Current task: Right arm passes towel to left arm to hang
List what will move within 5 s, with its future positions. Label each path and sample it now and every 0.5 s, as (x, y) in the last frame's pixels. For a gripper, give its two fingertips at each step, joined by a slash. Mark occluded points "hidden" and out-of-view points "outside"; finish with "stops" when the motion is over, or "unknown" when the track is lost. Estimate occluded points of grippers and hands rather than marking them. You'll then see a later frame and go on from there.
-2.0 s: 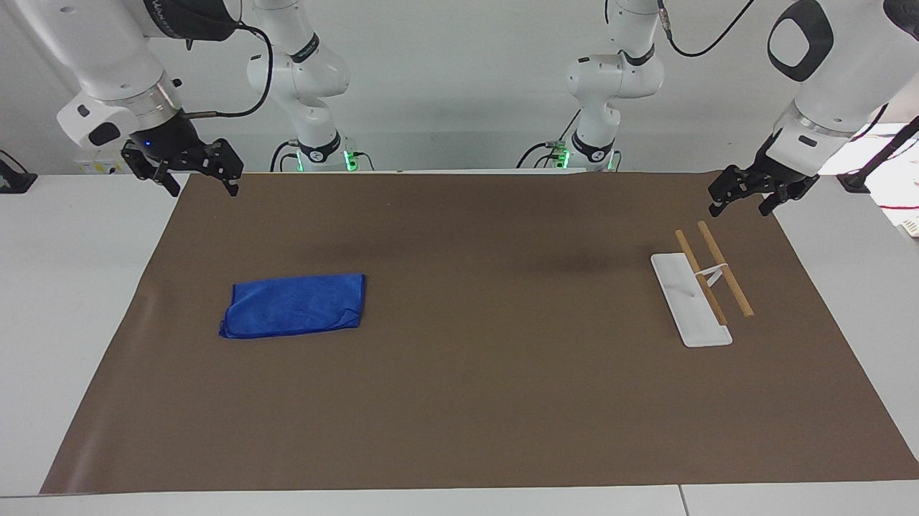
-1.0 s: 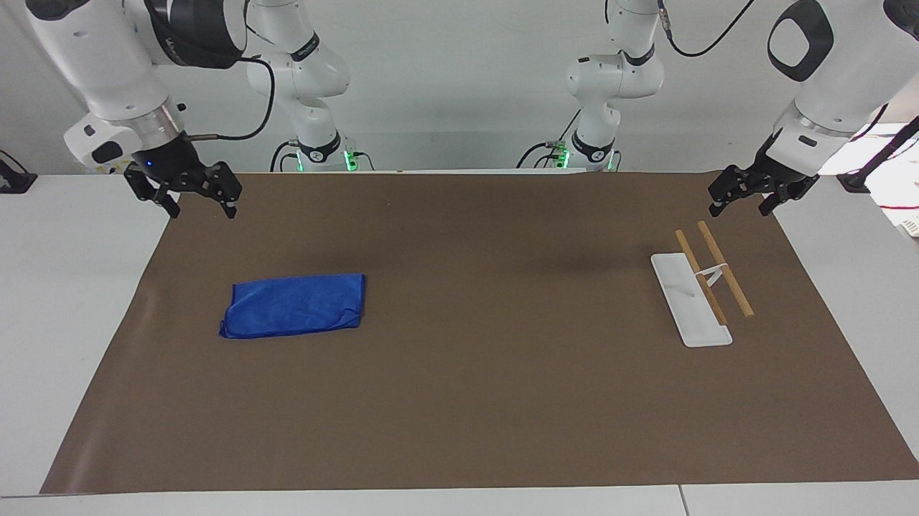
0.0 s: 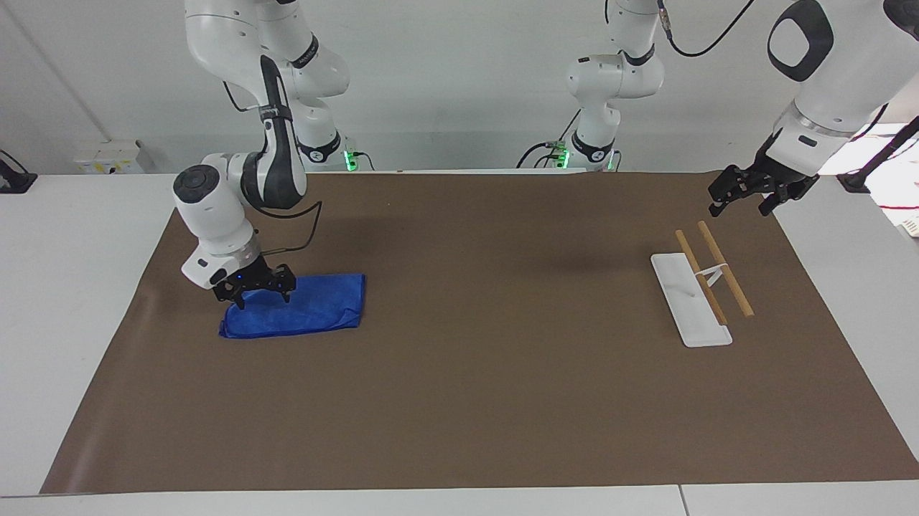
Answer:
blue towel: (294, 305) (294, 305) (298, 307) (314, 308) (351, 291) (459, 292) (513, 272) (552, 251) (573, 240) stops
robot's left gripper: (716, 212)/(762, 211) (716, 212)/(762, 211) (716, 212)/(762, 211) (716, 212)/(762, 211) (716, 212)/(762, 211) (716, 212)/(762, 211) (714, 211)/(760, 210) (690, 224)/(733, 219) (662, 249)/(681, 232) (646, 268)/(641, 239) (607, 279)/(599, 248)
robot's right gripper: (244, 307)/(286, 300) (254, 316)/(293, 310) (268, 316)/(280, 313) (284, 305)/(286, 305) (351, 279)/(353, 279) (452, 278)/(453, 279) (509, 257)/(510, 258) (554, 238)/(554, 239) (572, 227)/(573, 228) stops

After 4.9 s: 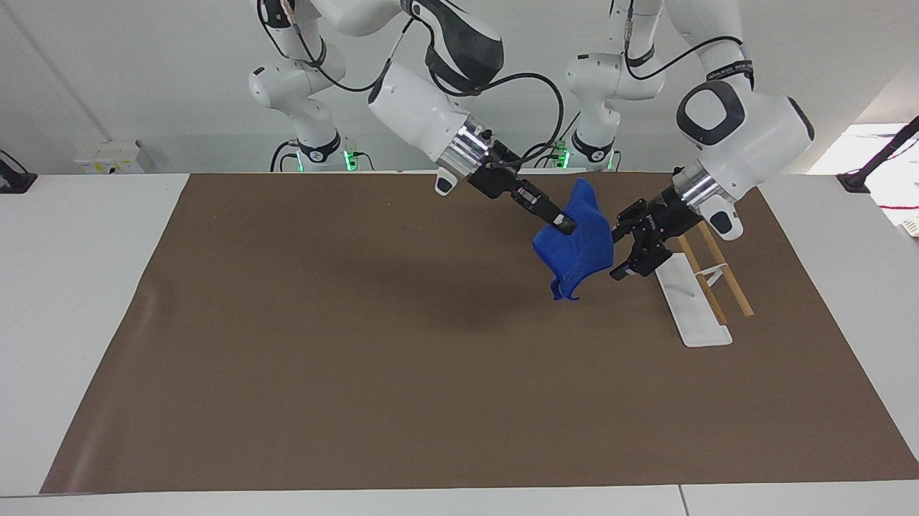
blue towel: (576, 241) (572, 241) (572, 243) (573, 246) (580, 254) (635, 284) (658, 292) (692, 283) (717, 281) (727, 281) (729, 280)
robot's left gripper: (616, 276)/(608, 245) (576, 287)/(572, 256) (577, 289)/(573, 268) (580, 281)/(579, 280) (599, 281)/(599, 280) (644, 293)/(644, 292) (683, 290)/(683, 290) (723, 280)/(723, 279) (766, 273)/(765, 272) (791, 270)/(790, 270) (794, 270)/(793, 269)
robot's right gripper: (572, 230)/(573, 231) (573, 231)/(573, 232) (572, 232)/(573, 233) (570, 234)/(571, 235) (555, 242)/(566, 244) (428, 309)/(464, 307) (318, 306)/(361, 310) (235, 263)/(284, 264) (187, 195)/(241, 198) (190, 199)/(244, 202) (190, 190)/(244, 193)

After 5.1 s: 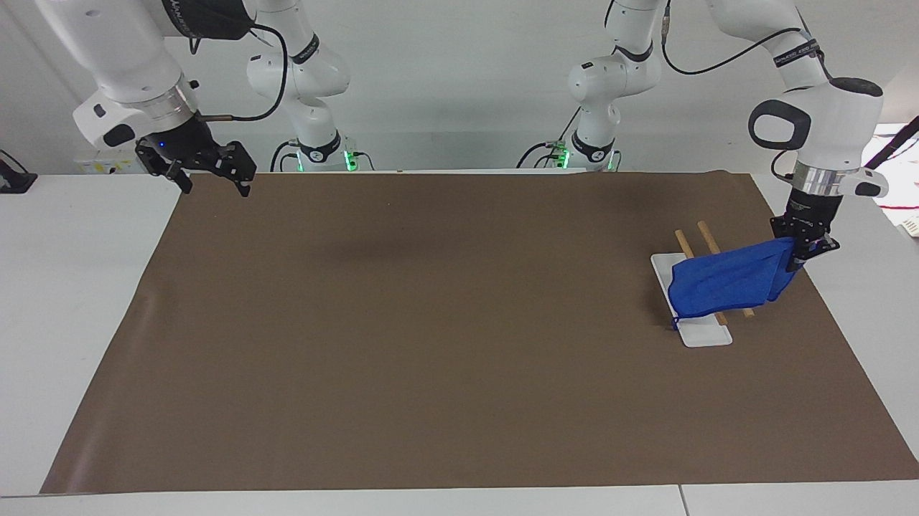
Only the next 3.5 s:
blue towel: (729, 280) (711, 290) stops
robot's left gripper: (793, 269)/(792, 269) (805, 273)/(782, 260) (831, 267)/(791, 243) (760, 282)/(753, 256) (727, 252)/(755, 236) (713, 223)/(751, 214) (703, 209)/(744, 205) (714, 210)/(757, 206)

